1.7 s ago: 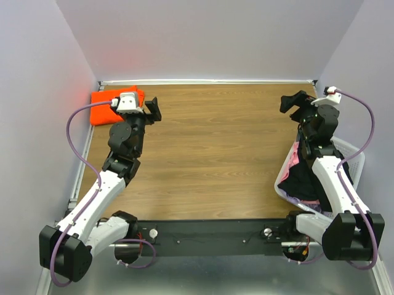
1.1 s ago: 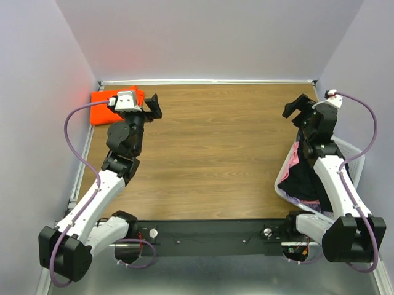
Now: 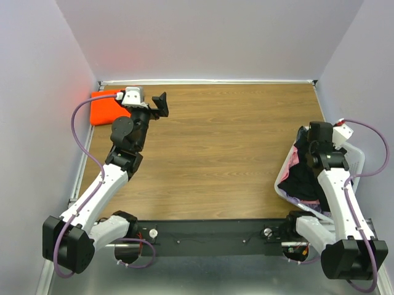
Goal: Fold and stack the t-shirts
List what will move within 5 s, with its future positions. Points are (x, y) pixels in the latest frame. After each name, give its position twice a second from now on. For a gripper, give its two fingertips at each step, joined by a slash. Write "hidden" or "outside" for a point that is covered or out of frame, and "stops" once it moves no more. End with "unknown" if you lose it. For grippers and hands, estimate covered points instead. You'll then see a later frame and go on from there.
black t-shirt: (315, 175) (314, 172) (313, 169) (307, 130) (270, 128) (234, 125) (205, 123) (205, 123) (203, 124) (210, 123) (231, 122)
robot's left gripper: (140, 91)/(165, 92) (138, 90)/(162, 90) (135, 90)/(160, 90) (135, 90)/(160, 89) (134, 90)/(159, 90) (129, 91)/(155, 90) (152, 105)/(172, 104) (159, 114)/(178, 114) (158, 114)/(177, 113) (149, 113)/(170, 111) (160, 118)/(179, 118)
robot's right gripper: (304, 144)/(322, 160) (305, 158)/(305, 159) (327, 143)/(327, 143) (325, 89)/(325, 89) (272, 33)/(272, 33) (230, 44)/(230, 44) (245, 88)/(263, 95) (197, 121)/(212, 118) (192, 128)/(198, 126) (205, 94)/(205, 94) (252, 88)/(263, 91)

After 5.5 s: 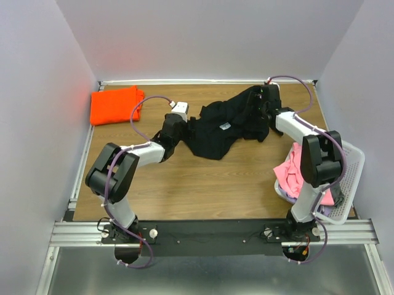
black t-shirt: (231, 122) (231, 122) (231, 122) (227, 121) (199, 117) (185, 118) (185, 118) (185, 118) (188, 110) (193, 112) (187, 123)
robot's left gripper: (179, 127)/(196, 128) (179, 131)/(195, 132) (184, 135)/(195, 136) (188, 132)/(188, 132) (147, 82)/(158, 81) (169, 109)/(181, 110) (187, 121)/(199, 122) (193, 127)/(200, 128) (183, 112)/(183, 112) (149, 99)/(149, 99) (146, 117)/(147, 117)
robot's right gripper: (245, 111)/(260, 115) (243, 112)/(259, 116) (243, 112)/(258, 117) (242, 112)/(257, 116) (240, 111)/(256, 115) (232, 111)/(247, 114) (220, 115)/(233, 117) (218, 114)/(229, 115) (228, 107)/(228, 107) (257, 92)/(257, 92) (247, 109)/(247, 109)

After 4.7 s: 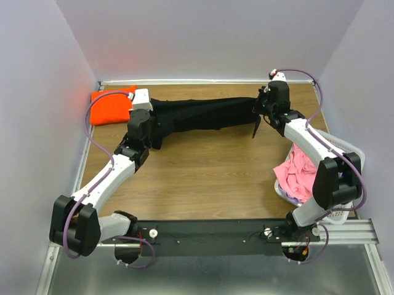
black t-shirt: (194, 116) (183, 128) (191, 133) (192, 133) (191, 133) (214, 118) (221, 116) (222, 116) (220, 116) (218, 116) (216, 119)
robot's left gripper: (149, 109)/(149, 109) (139, 127)/(149, 125) (140, 141)/(158, 137) (151, 134)/(168, 131) (153, 131)/(170, 128) (158, 127)/(174, 125) (173, 122)/(188, 121) (177, 120)/(191, 119) (184, 119)/(184, 119) (197, 117)/(197, 117) (200, 147)/(209, 152)
robot's right gripper: (254, 103)/(254, 103) (238, 113)/(238, 113) (217, 116)/(230, 113) (207, 122)/(218, 120) (213, 121)/(213, 121) (238, 111)/(238, 111) (241, 111)/(241, 111) (240, 112)/(240, 112) (238, 113)/(238, 113) (234, 109)/(234, 109) (233, 110)/(233, 110)

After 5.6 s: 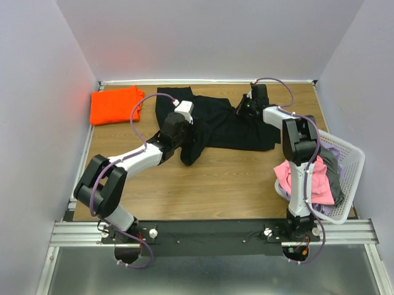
black t-shirt: (213, 123) (213, 123) (213, 121) (204, 117) (191, 119) (191, 119) (191, 118) (183, 108) (182, 99) (187, 109) (199, 118)
robot's left gripper: (187, 128)/(201, 130) (193, 123)/(201, 124) (186, 118)/(186, 118) (151, 94)/(151, 94) (147, 91)/(147, 91) (148, 92)/(148, 92) (148, 92)/(148, 92) (135, 79)/(135, 79) (111, 60)/(111, 60) (87, 39)/(87, 39) (140, 23)/(140, 23)
robot's right gripper: (233, 112)/(233, 112) (233, 113)/(233, 113) (232, 112)/(236, 114) (231, 116)/(244, 120) (235, 151)/(245, 153) (237, 159)/(245, 161) (243, 158)/(243, 158) (254, 108)/(254, 108) (275, 74)/(275, 74) (304, 48)/(304, 48) (278, 49)/(278, 49)

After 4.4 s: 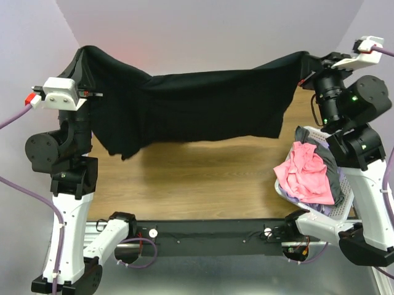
black t-shirt: (183, 103) (197, 126) (206, 96) (196, 103) (199, 129) (213, 140) (205, 134) (200, 134) stops
robot's left gripper: (83, 47)/(83, 47) (129, 20)/(129, 20) (149, 26)/(149, 26) (119, 42)/(119, 42) (57, 43)/(57, 43) (152, 10)/(152, 10) (166, 48)/(183, 60) (154, 61)/(176, 69) (159, 110)/(178, 112) (157, 127)/(176, 125) (162, 136)/(180, 133)
robot's right gripper: (303, 53)/(303, 53) (279, 47)/(279, 47) (279, 46)/(279, 46) (310, 41)/(310, 41) (347, 50)/(347, 50) (298, 42)/(298, 42) (259, 66)/(276, 72) (256, 80)/(275, 85) (236, 112)/(253, 116) (230, 124)/(247, 127) (231, 125)/(248, 129)

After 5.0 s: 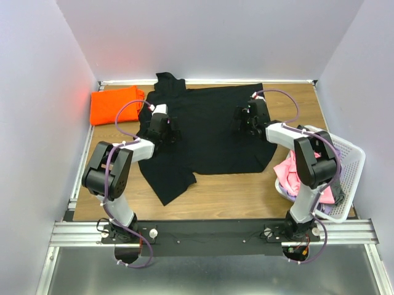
robot's left gripper: (162, 136)/(180, 133) (166, 129)/(184, 127) (172, 126)/(189, 125) (171, 122)/(188, 120) (164, 129)/(185, 125) (168, 172)/(189, 168) (162, 188)/(181, 181) (164, 187)/(182, 182) (164, 192)/(180, 185) (166, 199)/(181, 193) (168, 197)/(179, 191)
robot's right gripper: (231, 125)/(248, 129) (231, 124)/(248, 129) (235, 122)/(252, 128) (234, 120)/(251, 126) (233, 110)/(250, 116) (248, 99)/(264, 107) (248, 100)/(263, 108) (252, 102)/(267, 110) (256, 100)/(270, 109) stops

